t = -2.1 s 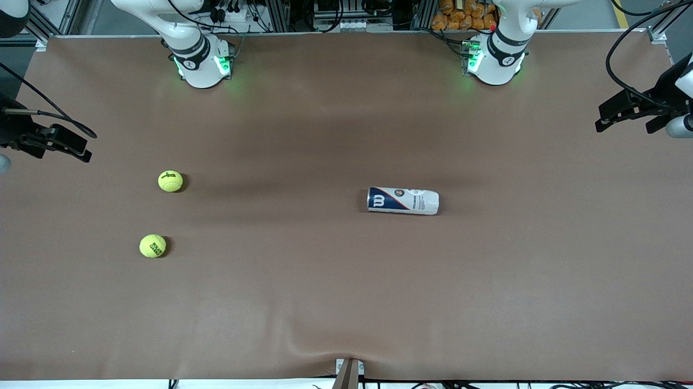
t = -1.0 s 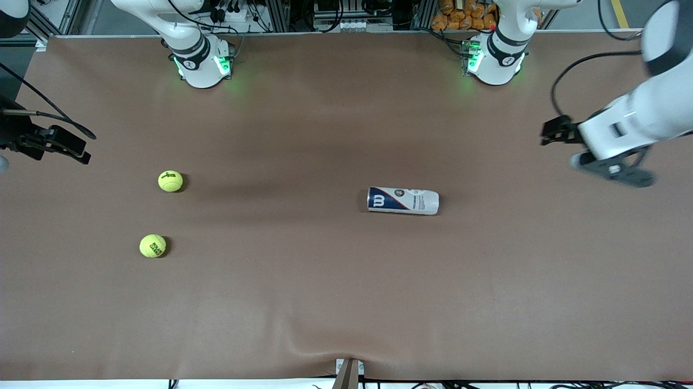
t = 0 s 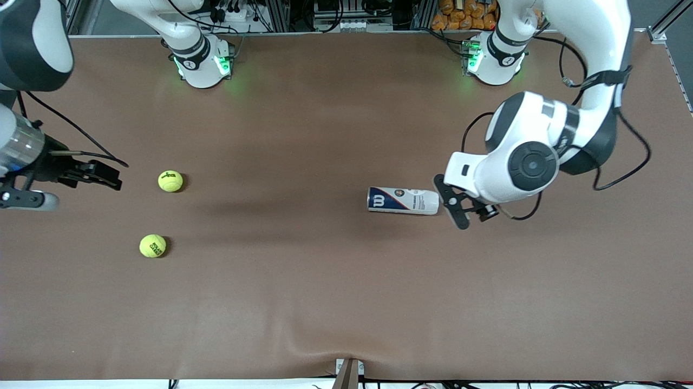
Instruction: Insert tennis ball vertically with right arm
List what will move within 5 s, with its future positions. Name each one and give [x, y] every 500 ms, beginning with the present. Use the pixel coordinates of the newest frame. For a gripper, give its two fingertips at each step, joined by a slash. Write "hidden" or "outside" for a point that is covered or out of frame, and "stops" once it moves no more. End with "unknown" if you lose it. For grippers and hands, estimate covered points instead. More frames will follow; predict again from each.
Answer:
white and blue tennis ball can: [403, 201] [403, 201] [403, 201] [403, 201] [401, 202] [399, 203] [396, 205] [391, 210] [386, 215] [373, 221] [357, 223]
robot's left gripper: [456, 177]/[473, 208] [435, 192]/[440, 224] [422, 194]/[424, 224] [418, 196]/[418, 225] [408, 188]/[406, 216] [408, 187]/[406, 214] [407, 196]/[405, 216] [402, 206]/[401, 221] [395, 209]/[396, 226] [382, 214]/[383, 233] [370, 226]/[370, 245]
robot's right gripper: [79, 184]/[119, 186] [98, 205]/[138, 205] [108, 213]/[149, 212] [124, 196]/[160, 196] [141, 184]/[172, 185] [150, 177]/[178, 177] [153, 180]/[180, 180] [152, 181]/[179, 182] [157, 181]/[180, 182] [159, 181]/[178, 182] [150, 185]/[170, 185]

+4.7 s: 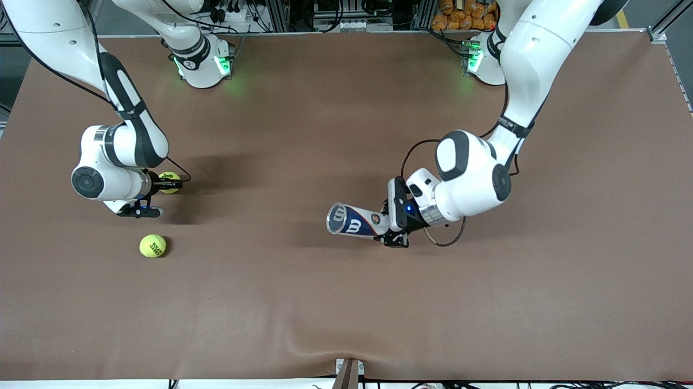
yellow tennis ball: [169, 183] [155, 182] [188, 174] [220, 166] [251, 160] [261, 168] [269, 175] [275, 180] [276, 182] [280, 186] [285, 193]
white and blue tennis ball can: [364, 223] [353, 222] [330, 212] [308, 203] [287, 193] stops
robot's left gripper: [375, 220]/[375, 239] [359, 223]/[360, 242] [320, 210]/[320, 229] [284, 190]/[285, 209] stops
robot's right gripper: [158, 183]/[177, 183] [144, 183]/[165, 183] [154, 178]/[175, 179] [197, 165]/[221, 170] [240, 155]/[262, 165] [251, 165]/[271, 177] [264, 165]/[283, 179] [264, 170]/[282, 185] [260, 167]/[285, 188] [247, 173]/[273, 194] [183, 192]/[213, 207]

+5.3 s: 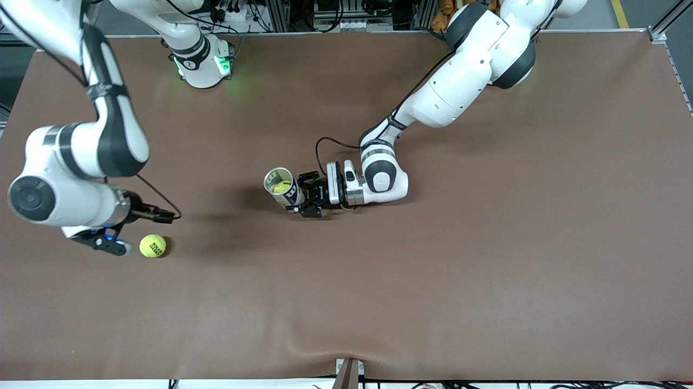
yellow tennis ball: [153, 246] [153, 246] [153, 246] [153, 246] [153, 246] [152, 246] [159, 235] [187, 211] [228, 194] [265, 180] [280, 181]
robot's right gripper: [138, 205]/[169, 215] [127, 229]/[158, 231] [123, 239]/[151, 240] [133, 246]/[159, 248] [139, 244]/[165, 246] [145, 244]/[163, 245] [147, 239]/[166, 241] [176, 209]/[197, 214] [235, 179]/[257, 188] [260, 167]/[281, 178] [270, 164]/[291, 176]

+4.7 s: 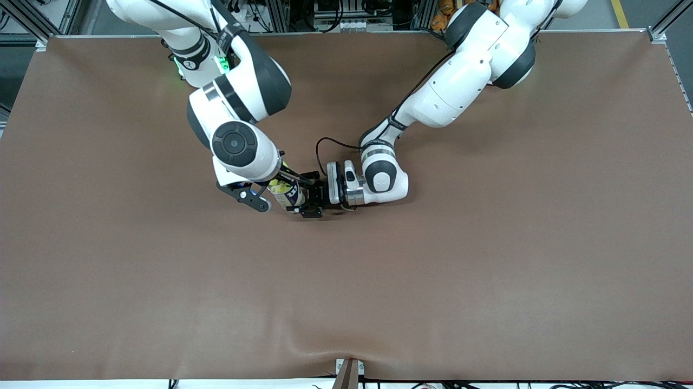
yellow tennis ball: [277, 178] [282, 182] [283, 185] [285, 188] stops
robot's left gripper: [284, 188]/[285, 209] [284, 188]/[285, 209] [284, 188]/[285, 209] [289, 189]/[290, 213] [292, 190]/[293, 216] [301, 191]/[303, 218] [328, 191]/[329, 219] [363, 193]/[360, 222] [404, 201]/[399, 233] [429, 200]/[424, 233] [458, 180]/[460, 214]
robot's right gripper: [266, 165]/[286, 176] [268, 164]/[292, 178] [261, 165]/[290, 182] [230, 179]/[260, 193] [184, 194]/[217, 204] [168, 194]/[200, 199] [113, 177]/[148, 177] [64, 143]/[109, 142] [43, 129]/[90, 130] stops

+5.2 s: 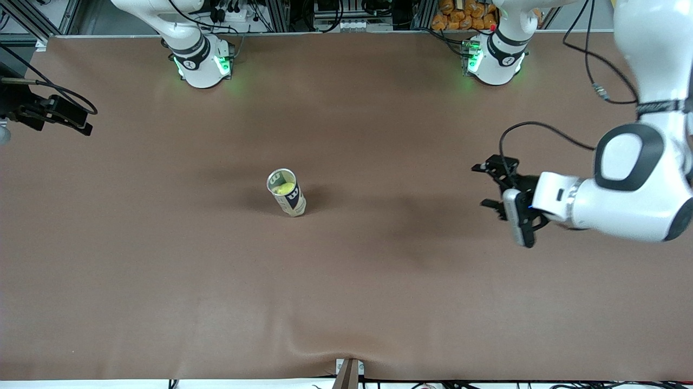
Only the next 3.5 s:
robot's left gripper: [473, 169]/[482, 201] [492, 156]/[515, 180] [521, 117]/[560, 129] [590, 59]/[642, 62] [608, 63]/[659, 64] [605, 106]/[654, 106] [616, 121]/[663, 120] [611, 121]/[658, 119]

